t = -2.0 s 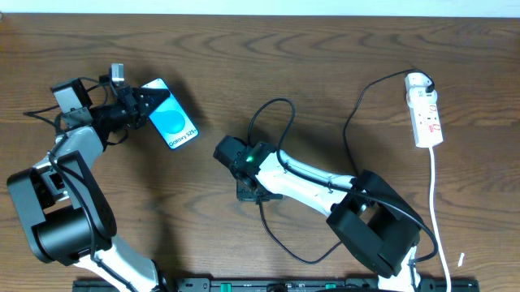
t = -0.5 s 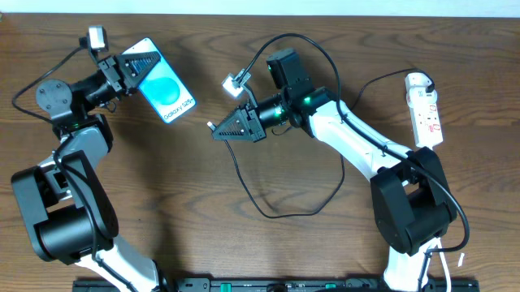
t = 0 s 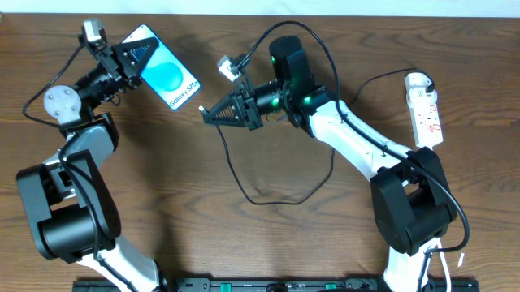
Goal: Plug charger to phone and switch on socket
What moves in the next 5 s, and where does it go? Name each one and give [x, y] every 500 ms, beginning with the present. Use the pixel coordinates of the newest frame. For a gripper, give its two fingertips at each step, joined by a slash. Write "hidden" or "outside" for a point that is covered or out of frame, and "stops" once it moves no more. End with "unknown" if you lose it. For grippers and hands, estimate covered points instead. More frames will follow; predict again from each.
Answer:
Galaxy smartphone: [161, 67] [167, 66] [168, 66] [169, 66] [170, 67] [170, 67] [170, 67] [171, 68] [171, 68] [173, 70] [176, 75]
robot's left gripper: [156, 44]/[155, 44] [162, 42]/[161, 42] [162, 43]/[162, 42] [166, 44]/[165, 44] [166, 44]/[166, 44] [167, 45]/[167, 44] [167, 45]/[167, 44] [167, 45]/[167, 45] [168, 46]/[168, 46] [174, 48]/[174, 47] [185, 55]/[184, 55]
robot's right gripper: [206, 119]/[206, 119] [204, 115]/[204, 115] [204, 112]/[204, 112] [202, 114]/[202, 114] [201, 114]/[201, 114] [201, 115]/[201, 115] [202, 114]/[202, 114] [202, 113]/[202, 113] [202, 112]/[202, 112] [200, 113]/[200, 113] [195, 112]/[202, 107]

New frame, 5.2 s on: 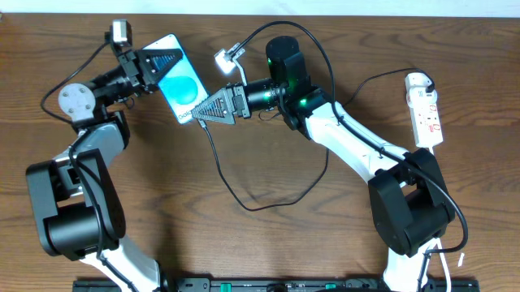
Galaxy smartphone: [176, 79] [166, 79] [162, 81] [163, 84] [167, 88] [192, 94] [209, 107] [213, 105] [213, 105] [212, 108] [211, 103]
black charging cable: [323, 174] [317, 174] [315, 175] [314, 176] [314, 176] [319, 176] [327, 184] [331, 186] [331, 186] [334, 184] [335, 181]
robot's left gripper: [178, 56]/[178, 55] [162, 57]/[162, 56] [163, 58]/[163, 58] [165, 61]/[165, 61] [168, 65]/[168, 65] [201, 72]/[201, 72] [215, 89]/[215, 89] [213, 85]/[213, 85] [211, 87]/[211, 87] [209, 93]/[209, 92] [208, 91]/[208, 90]
robot's right gripper: [195, 114]/[202, 107] [221, 97]/[236, 100] [247, 109]/[276, 114] [298, 113]/[328, 124] [316, 96]/[351, 105] [320, 95]/[357, 103] stops

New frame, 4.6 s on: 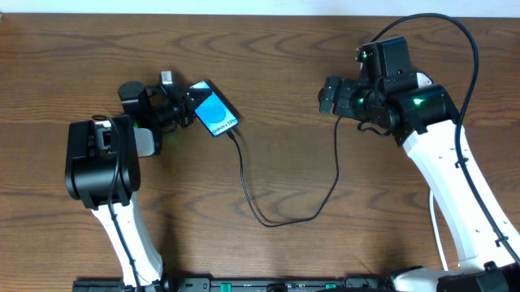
Galaxy smartphone: [212, 108] [211, 103] [209, 95] [208, 96] [206, 108] [204, 120] [202, 130] [198, 132] stops
robot's left gripper: [209, 93]/[209, 92] [207, 88]/[207, 87] [205, 80]/[205, 79] [204, 82]/[204, 81] [204, 97]/[204, 96] [201, 113]/[201, 112] [197, 118]/[198, 117] [193, 121]/[194, 120] [192, 121]/[193, 120] [191, 122]/[194, 119] [188, 124]/[194, 117]

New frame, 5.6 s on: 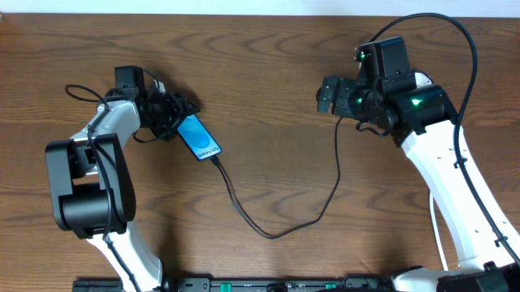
robot's left gripper: [183, 125]/[197, 109] [181, 127]/[197, 109] [175, 132]/[193, 114] [172, 134]/[190, 116] [152, 145]/[175, 130] [142, 124]/[173, 116] [154, 117]/[187, 115] [153, 117]/[187, 115] [153, 117]/[187, 115] [152, 116]/[186, 115] [143, 112]/[179, 110]

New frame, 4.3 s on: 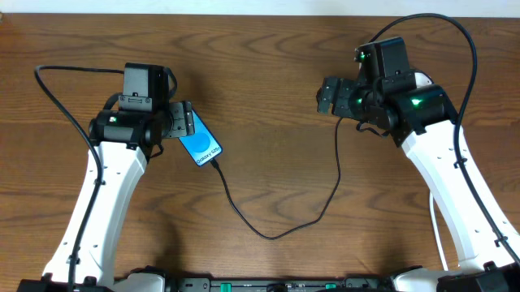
robot's left gripper: [153, 117]/[187, 115] [145, 111]/[181, 109] [139, 117]/[176, 115] [137, 134]/[173, 133] [134, 152]/[169, 151] [134, 158]/[169, 156] [139, 164]/[173, 162] stops

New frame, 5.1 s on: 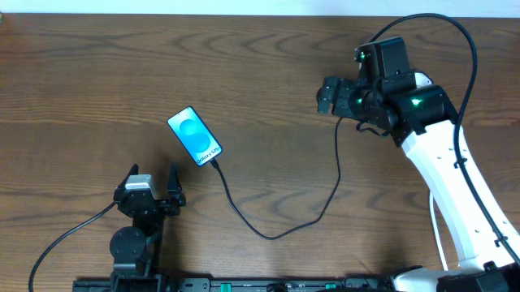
robot's right gripper: [319, 95]/[360, 104] [319, 95]/[360, 104] [319, 94]/[360, 103] [329, 86]/[371, 94] [338, 103]/[379, 106] [357, 129]/[398, 134] [373, 148]/[416, 154] [383, 159]/[425, 168] [389, 162]/[435, 169] stops

